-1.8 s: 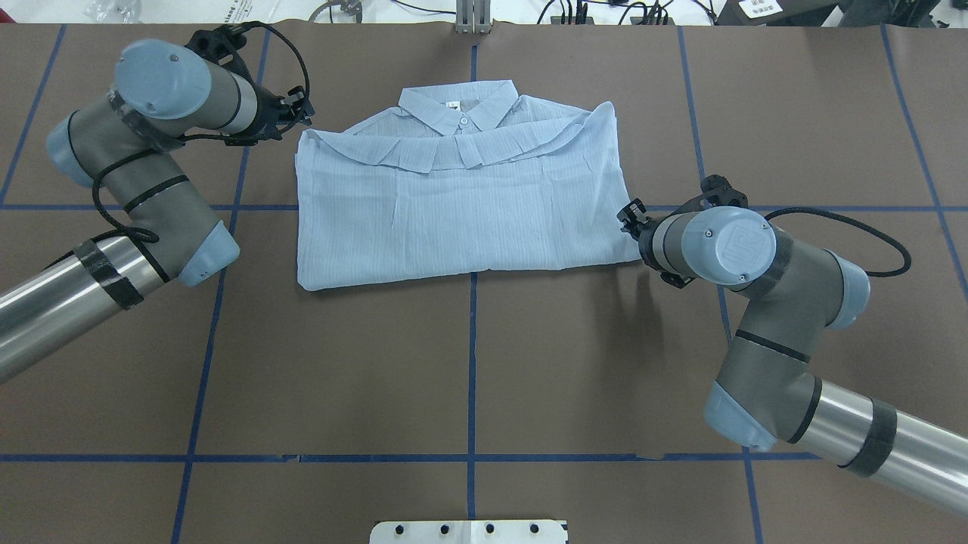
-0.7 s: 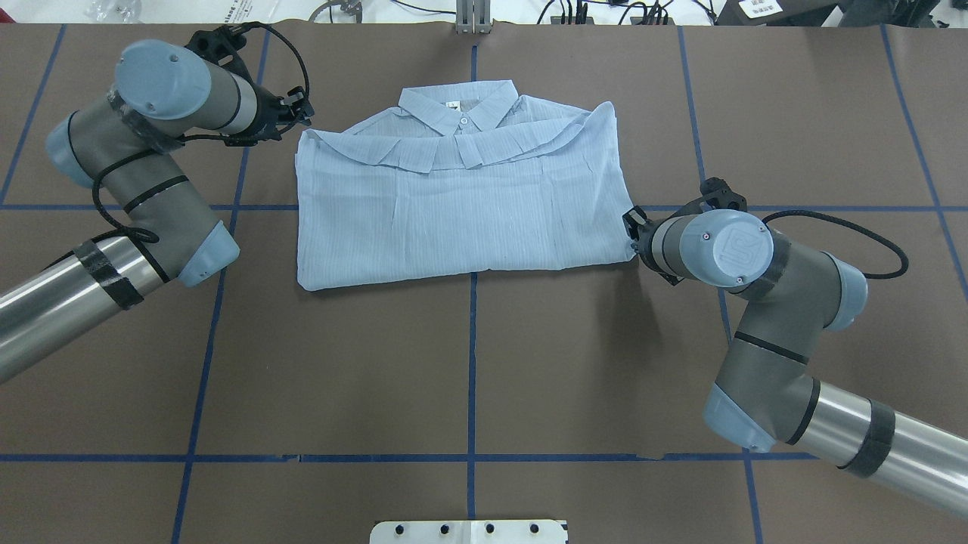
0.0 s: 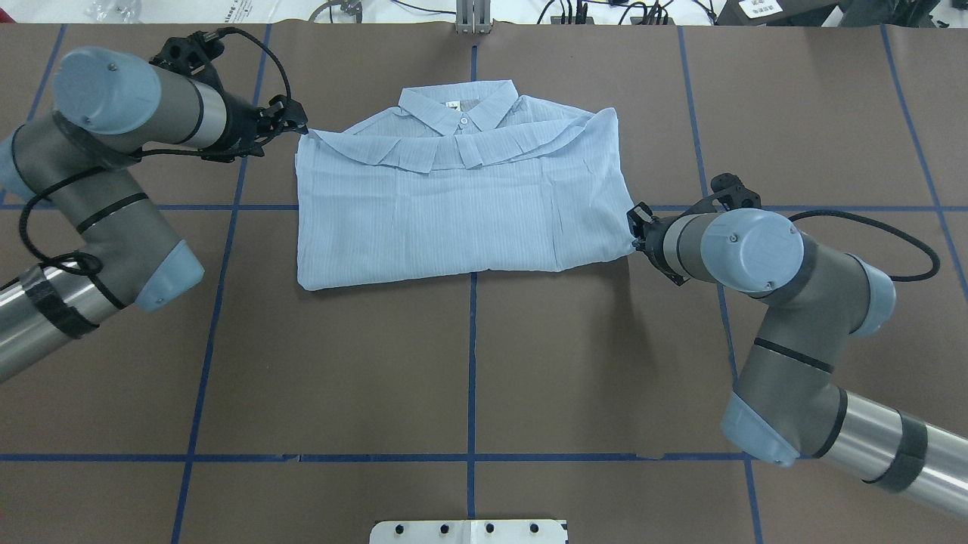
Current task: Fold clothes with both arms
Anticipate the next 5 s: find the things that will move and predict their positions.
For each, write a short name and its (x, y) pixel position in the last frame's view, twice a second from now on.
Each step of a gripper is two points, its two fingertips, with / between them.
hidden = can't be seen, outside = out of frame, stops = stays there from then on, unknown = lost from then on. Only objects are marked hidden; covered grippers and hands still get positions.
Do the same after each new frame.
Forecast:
light blue collared shirt: (466, 190) (482, 225) (523, 309) (535, 337) (535, 337) (535, 337) (535, 337) (535, 337) (535, 337) (517, 318) (492, 293)
robot's left gripper: (265, 149)/(303, 130) (243, 178)/(292, 154) (263, 219)/(314, 194) (281, 251)/(332, 226) (296, 280)/(344, 254) (314, 312)/(356, 288) (328, 321)/(365, 300) (330, 313)/(362, 296) (338, 305)/(350, 298) (336, 285)/(337, 285) (340, 186)/(340, 185)
robot's right gripper: (639, 244)/(639, 244) (651, 309)/(652, 309) (653, 462)/(655, 463) outside (639, 465)/(693, 519) (609, 301)/(658, 349) (618, 259)/(663, 301) (621, 260)/(666, 301) (627, 254)/(673, 292) stops

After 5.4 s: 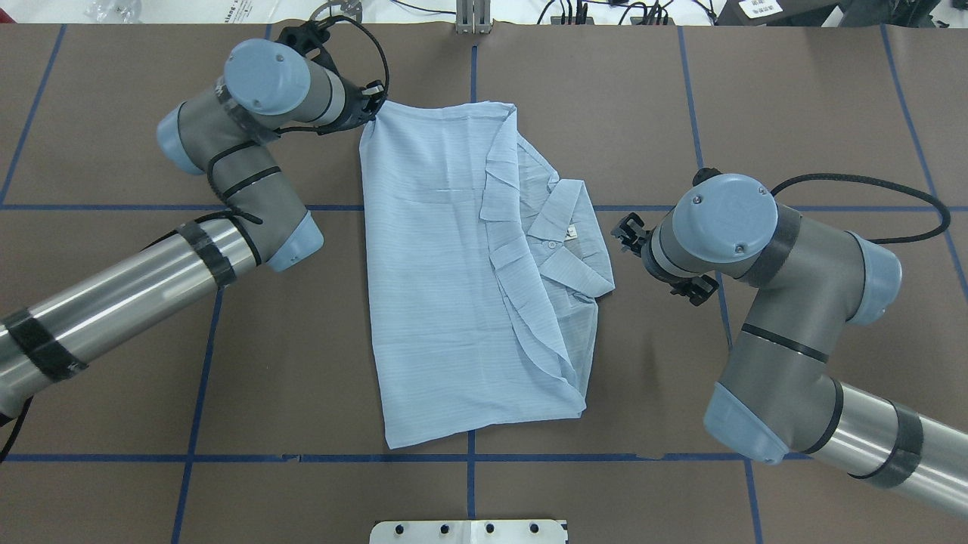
light blue collared shirt: (473, 274) (471, 266) (469, 258) stops
robot's left gripper: (367, 120)/(368, 119) (387, 92)/(389, 91) (349, 129)/(380, 114) (291, 157)/(321, 141) (277, 162)/(308, 147) stops
robot's right gripper: (629, 249)/(674, 287) (617, 247)/(663, 286) (563, 274)/(612, 309) (531, 334)/(589, 346) (520, 359)/(579, 350) (516, 358)/(571, 340) (510, 356)/(563, 335) (520, 346)/(572, 323) (562, 327)/(613, 303) (602, 330)/(656, 307) (558, 318)/(613, 295)

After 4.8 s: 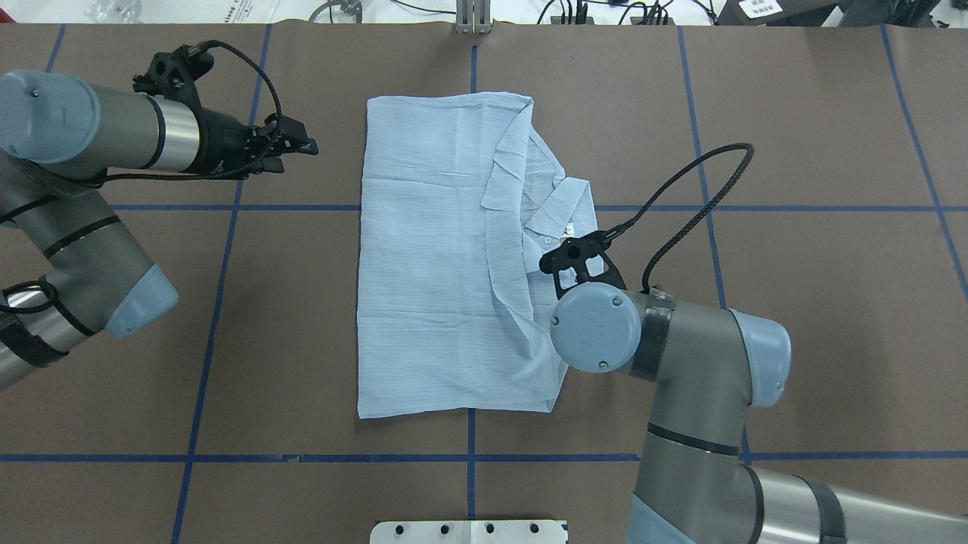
robot's left gripper: (283, 166)/(315, 149) (255, 173)/(286, 156) (248, 174)/(279, 157) (249, 174)/(280, 156) (249, 173)/(281, 155) stops
robot's right gripper: (582, 326)/(637, 302) (514, 306)/(567, 284) (493, 302)/(543, 280) (504, 311)/(553, 289) (534, 308)/(585, 285) (600, 313)/(654, 290) (592, 308)/(647, 286) (536, 301)/(595, 302) (521, 321)/(566, 359) (531, 343)/(562, 387) (531, 366)/(562, 410)

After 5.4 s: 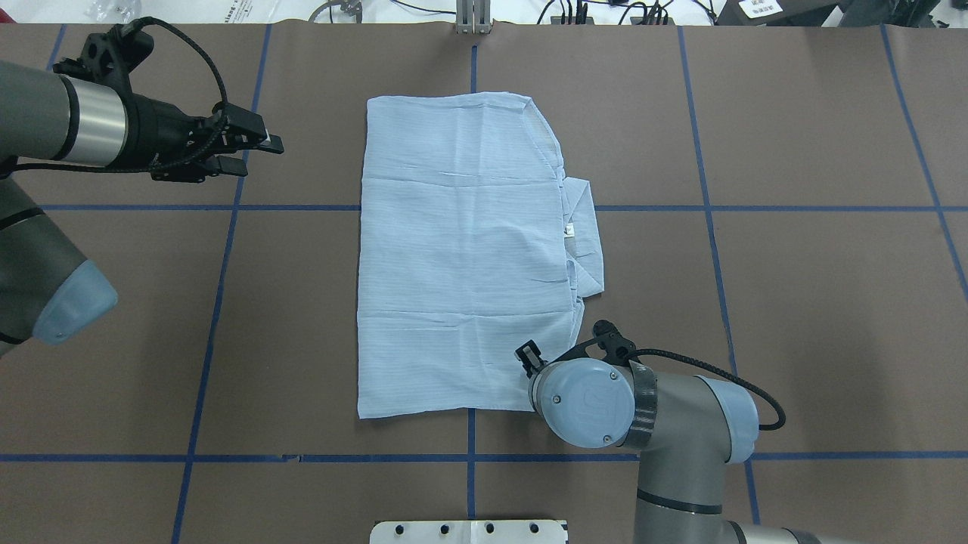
robot's left gripper: (247, 167)/(281, 147) (247, 168)/(280, 147) (247, 167)/(280, 147) (247, 168)/(281, 146) (255, 172)/(287, 146) (326, 249)/(351, 215) (354, 362)/(376, 327) (355, 412)/(379, 377) (357, 430)/(380, 398) stops
robot's right gripper: (531, 368)/(560, 408) (534, 359)/(559, 394) (530, 364)/(551, 395) (533, 377)/(538, 384) stops

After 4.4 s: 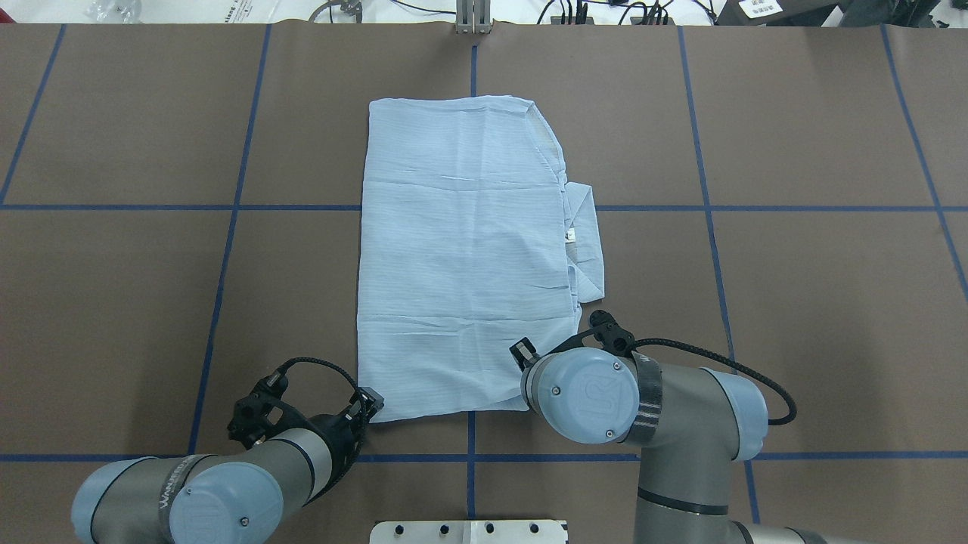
light blue collared shirt: (470, 257) (470, 257) (470, 257) (470, 259) (476, 286) (485, 309) (483, 289) (482, 273) (482, 264) (483, 256) (484, 248)
robot's left gripper: (357, 430)/(378, 401) (358, 428)/(377, 403) (365, 417)/(368, 413) (370, 416)/(370, 415) (381, 444)/(381, 443) (378, 465)/(378, 465) (374, 398)/(374, 398) (372, 290)/(373, 290) (372, 213)/(372, 212) (384, 167)/(384, 166) (368, 142)/(371, 138)
robot's right gripper: (536, 382)/(537, 383) (536, 381)/(537, 382) (535, 382)/(536, 382) (534, 382)/(535, 383) (544, 401)/(545, 402) (567, 431)/(567, 432) (570, 361)/(570, 362) (557, 265)/(557, 266) (544, 214)/(545, 215) (528, 186)/(528, 188) (525, 150)/(529, 157)

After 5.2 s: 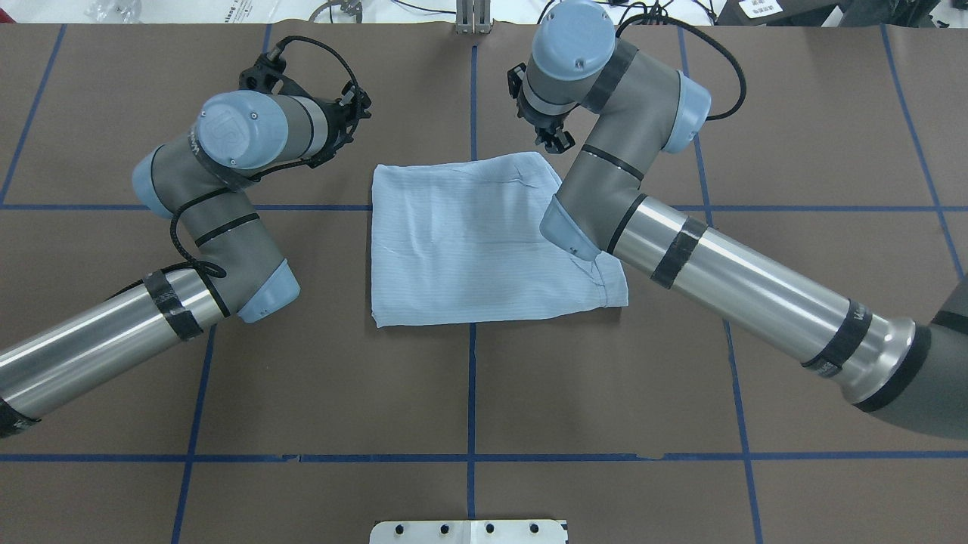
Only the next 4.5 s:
robot's left gripper: (350, 135)/(365, 115) (319, 143)/(356, 107) (208, 157)/(258, 147) outside/(44, 166) outside outside stops
robot's right gripper: (526, 116)/(541, 139) (569, 91)/(606, 129) (698, 110)/(749, 131) (886, 141)/(944, 145) outside outside outside outside outside outside

